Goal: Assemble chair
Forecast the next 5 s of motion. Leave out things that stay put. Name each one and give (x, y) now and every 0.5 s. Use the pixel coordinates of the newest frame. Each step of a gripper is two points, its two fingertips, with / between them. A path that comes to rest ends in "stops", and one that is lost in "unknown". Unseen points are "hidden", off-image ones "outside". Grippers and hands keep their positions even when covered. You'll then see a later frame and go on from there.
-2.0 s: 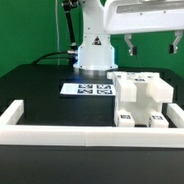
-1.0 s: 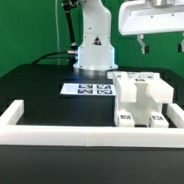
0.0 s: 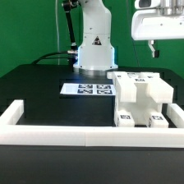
gripper: (159, 58)/outside (159, 63)/outside (164, 66)/outside (166, 69)/outside (163, 75)/outside (162, 77)/outside (159, 84)/(182, 84) (156, 91)/(179, 92) (156, 94)/(175, 95) (160, 94)/(170, 95) (169, 81)/(180, 81)

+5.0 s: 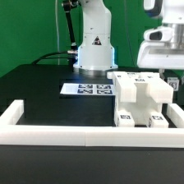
white tagged cube nut: (172, 84) (172, 65) (170, 57) (164, 56) (159, 57) (156, 58) (155, 61) (155, 65) (156, 67) (157, 67) (158, 67)
gripper: (169, 81)/(180, 81) (169, 61)/(181, 60) (163, 57)/(175, 56) (157, 56)/(169, 55) (155, 57)/(167, 56) (147, 59)/(160, 58) (148, 61)/(161, 60) (149, 67)/(162, 66) (150, 67)/(163, 66) stops

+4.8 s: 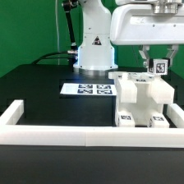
gripper: (151, 67)/(164, 67) (151, 67)/(164, 67) (153, 67)/(166, 67) (153, 67)/(167, 67) (153, 67)/(166, 67) (152, 67)/(165, 67) (154, 68)/(167, 68) (154, 67)/(167, 68) (153, 65)/(166, 65) (153, 65)/(166, 65) (152, 68)/(165, 68)

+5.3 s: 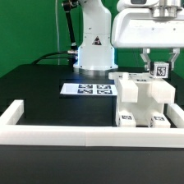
white tagged cube nut: (159, 70) (159, 70) (159, 70) (159, 70) (160, 70) (160, 70) (161, 70) (161, 71) (161, 71) (162, 71) (166, 72)
white chair assembly: (141, 99) (141, 99) (141, 99) (142, 99) (143, 99) (145, 99) (145, 100) (145, 100) (146, 100) (146, 100) (149, 100)
gripper: (153, 70)/(166, 70) (153, 70)/(166, 70) (153, 70)/(166, 70) (153, 70)/(166, 70) (152, 70)/(166, 70) (154, 70)/(167, 70) (152, 70)/(173, 70) (149, 70)/(181, 69) (148, 70)/(179, 69) (150, 69)/(177, 69) (157, 69)/(170, 69)

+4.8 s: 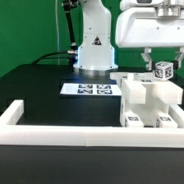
white tagged cube nut: (163, 71) (166, 72) (167, 72) (169, 72) (171, 72) stops
white chair assembly: (147, 100) (149, 100) (150, 100) (151, 100) stops
gripper: (154, 69)/(172, 69) (157, 69)/(170, 69) (159, 69)/(173, 69) (162, 69)/(176, 69) (167, 69)/(178, 69) (158, 70)/outside (156, 70)/outside (158, 68)/outside (165, 68)/(177, 68) stops

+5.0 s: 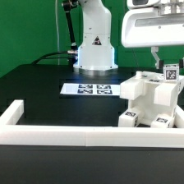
gripper: (164, 68)/(179, 68) (166, 68)/(179, 68) (168, 68)/(178, 68) (163, 69)/outside (161, 69)/outside (160, 69)/outside (169, 69)/(182, 68) (169, 69)/(182, 68) (170, 69)/(182, 68) (171, 69)/(182, 68) (173, 69)/(181, 68)

